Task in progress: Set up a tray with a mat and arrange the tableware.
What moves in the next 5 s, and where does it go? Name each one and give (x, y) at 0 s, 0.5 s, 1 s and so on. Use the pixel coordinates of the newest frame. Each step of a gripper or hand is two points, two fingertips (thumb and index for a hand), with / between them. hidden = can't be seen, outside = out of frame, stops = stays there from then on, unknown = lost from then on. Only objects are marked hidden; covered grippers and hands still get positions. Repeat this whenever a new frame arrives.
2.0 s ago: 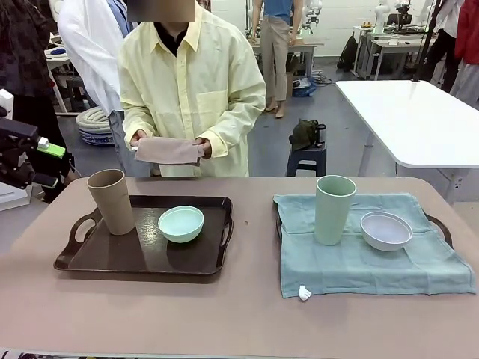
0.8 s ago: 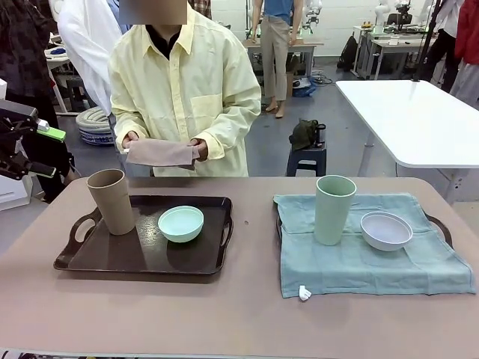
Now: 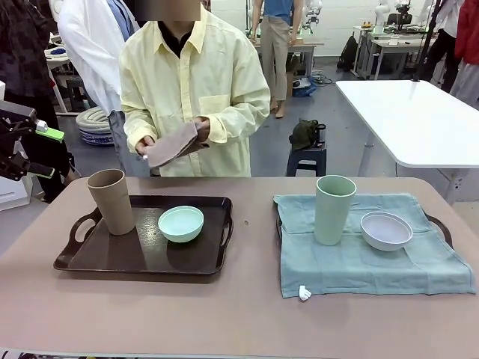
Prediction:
pinkish beige cloth mat: (174, 144) (175, 144) (176, 150) (179, 150) (178, 149) (179, 149) (188, 140) (186, 133) (192, 131) stops
hand on the left: (153, 144)/(145, 153) (160, 125)/(159, 138) (170, 117)/(173, 133) (170, 119)/(171, 134) (167, 119)/(165, 131) (155, 116)/(149, 122) (140, 107)/(139, 115) (149, 82)/(151, 89) (180, 82)/(180, 91) (176, 83)/(177, 93) (174, 94)/(175, 104)
hand on the right: (195, 121)/(198, 129) (187, 116)/(185, 125) (177, 117)/(175, 125) (177, 119)/(174, 125) (181, 118)/(174, 125) (206, 113)/(201, 121) (238, 110)/(240, 117) (235, 113)/(234, 120) outside outside outside
robot's left gripper: (61, 141)/(52, 173) (61, 141)/(52, 173) (62, 139)/(54, 170) (47, 114)/(38, 132) (33, 124)/(33, 127) (21, 128)/(37, 132) (21, 128)/(38, 133) (41, 135)/(64, 116) (48, 166)/(74, 148) (44, 175)/(68, 159) (46, 175)/(70, 159)
robot's right gripper: outside outside outside (422, 176)/(389, 145) (333, 179)/(290, 164) (293, 171)/(253, 163) (292, 173)/(251, 164) (275, 175)/(234, 170) (232, 188)/(194, 187) (223, 197)/(186, 196) (222, 196)/(186, 195)

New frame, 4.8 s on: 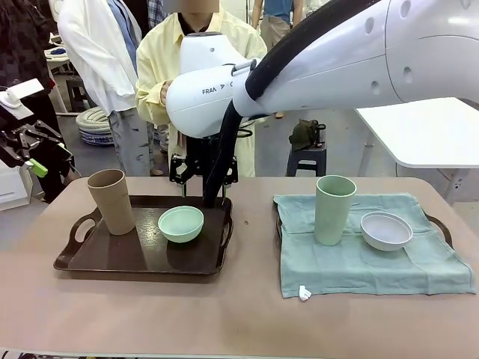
brown cup: (112, 202) (112, 202) (112, 202) (112, 202) (112, 202) (112, 202) (113, 201) (115, 201) (142, 199) (176, 197) (174, 198)
mint green bowl: (181, 224) (181, 224) (181, 224) (181, 224) (181, 224) (181, 224) (181, 224) (181, 224) (192, 228) (205, 233) (204, 233)
pinkish beige cloth mat: (190, 133) hidden (188, 113) (185, 120) (181, 126) (178, 133) (179, 135) (179, 137) (180, 141) (180, 146) (182, 147)
hand on the left: (174, 85)/(175, 94) (173, 109)/(174, 118) (158, 95)/(162, 102) (162, 93)/(165, 99) (167, 90)/(167, 96) (171, 88)/(170, 93) (167, 92)/(169, 100) (163, 96)/(168, 106) (168, 101)/(172, 108) (175, 105)/(178, 110) (176, 102)/(178, 110)
robot's left gripper: (45, 174)/(68, 159) (48, 175)/(71, 160) (57, 190)/(76, 173) (60, 206)/(77, 188) (64, 209)/(82, 191) (66, 208)/(83, 191) (66, 207)/(83, 189) (86, 206)/(99, 189) (181, 189)/(186, 173) (172, 194)/(178, 179) (171, 194)/(177, 179)
robot's right gripper: (222, 195)/(186, 194) (222, 198)/(186, 197) (222, 208)/(186, 208) (221, 215)/(187, 216) (223, 222)/(189, 223) (222, 221)/(189, 222) (222, 220)/(188, 221) (223, 218)/(190, 219) (228, 219)/(195, 220) stops

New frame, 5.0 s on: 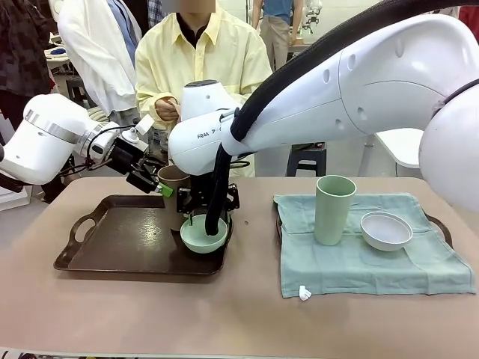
pinkish beige cloth mat: (182, 147) (185, 144) (186, 147) (188, 150) (190, 152) (190, 151) (191, 150) (192, 152) (194, 159) (194, 163) (195, 163)
hand on the left: (176, 102)/(178, 110) (158, 103)/(156, 113) (152, 103)/(151, 113) (145, 104)/(146, 113) (139, 104)/(142, 113) (135, 104)/(140, 113) (131, 104)/(139, 112) (132, 107)/(140, 115) (138, 115)/(140, 122) (141, 120)/(138, 128) (141, 122)/(138, 131)
robot's left gripper: (171, 194)/(177, 179) (170, 198)/(176, 183) (170, 197)/(176, 183) (166, 205)/(171, 191) (167, 206)/(175, 192) (169, 209)/(177, 195) (168, 210)/(176, 195) (166, 210)/(174, 195) (171, 214)/(179, 200) (178, 216)/(187, 202) (186, 211)/(188, 207)
robot's right gripper: (226, 221)/(192, 223) (226, 221)/(192, 223) (226, 221)/(192, 223) (226, 221)/(192, 223) (227, 223)/(194, 225) (234, 224)/(200, 226) (229, 232)/(212, 232) (221, 232)/(217, 232) stops

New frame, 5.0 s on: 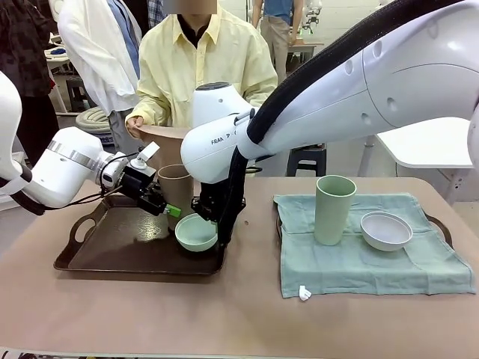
brown cup: (177, 197) (169, 188) (143, 154) (114, 121) (98, 104) (96, 104) (96, 104) (96, 104) (96, 104) (96, 104) (97, 110)
mint green bowl: (198, 232) (198, 230) (194, 199) (187, 163) (181, 147) (182, 146) (182, 146) (182, 146) (182, 146) (182, 146) (182, 152)
pinkish beige cloth mat: (195, 163) (195, 162) (194, 155) (189, 143) (178, 141) (167, 163) (159, 196) (152, 229) (147, 248) stops
hand on the left: (141, 122)/(138, 131) (141, 120)/(138, 129) outside outside outside (77, 141)/(77, 153) (63, 178)/(58, 192) (49, 215)/(40, 232) (58, 226)/(47, 240) (103, 198)/(92, 201) outside
hand on the right: outside outside outside outside outside outside outside outside (215, 219)/(231, 237) (224, 197)/(234, 203) outside
robot's left gripper: (186, 211)/(188, 207) (172, 204)/(180, 191) (143, 172)/(151, 159) (122, 140)/(130, 128) (104, 123)/(111, 113) stops
robot's right gripper: (220, 231)/(219, 231) (220, 228)/(219, 228) (223, 196)/(221, 196) (213, 159)/(211, 159) (217, 144)/(215, 144) stops

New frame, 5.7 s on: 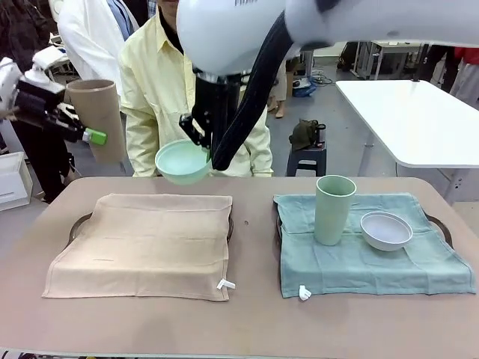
brown cup: (98, 120) (105, 158) (109, 181) (113, 189) (115, 203) (119, 203) (123, 204) (127, 206) (125, 203) (121, 204) (120, 204)
mint green bowl: (183, 162) (182, 191) (182, 209) (181, 211) (181, 222) (182, 226) stops
robot's left gripper: (106, 142)/(116, 129) (108, 188)/(121, 176) (112, 198)/(125, 186) (116, 206)/(129, 194) (114, 227)/(132, 210) (120, 225)/(136, 208) (126, 224)/(140, 207) (127, 226)/(142, 207) (117, 218)/(131, 202) (92, 215)/(105, 199) (57, 192)/(68, 176)
robot's right gripper: (212, 162)/(210, 162) (203, 195)/(201, 195) (206, 209)/(204, 209) (205, 212)/(204, 211) (205, 221)/(204, 220) (206, 225)/(204, 225) (205, 228)/(204, 228) (218, 225)/(191, 225) (217, 218)/(194, 217) (233, 202)/(197, 200) (259, 182)/(219, 181)

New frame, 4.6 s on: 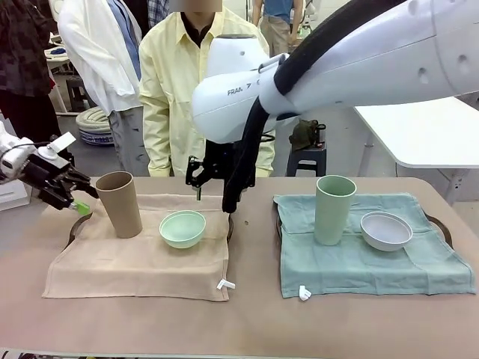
robot's left gripper: (86, 211)/(98, 196) (57, 186)/(64, 171) (101, 145)/(80, 135) (92, 158)/(63, 149) (89, 156)/(60, 147) (89, 156)/(60, 148) (89, 156)/(60, 148) (70, 160)/(40, 154) (60, 147)/(35, 158) (46, 108)/(34, 137) (16, 115)/(5, 149)
robot's right gripper: (237, 199)/(201, 197) (265, 178)/(224, 176) (283, 166)/(236, 163) (290, 171)/(242, 169) (290, 173)/(243, 170) (289, 172)/(243, 169) (289, 172)/(243, 169) (323, 156)/(277, 150) (392, 151)/(345, 133) (452, 176)/(418, 140) outside/(477, 139)

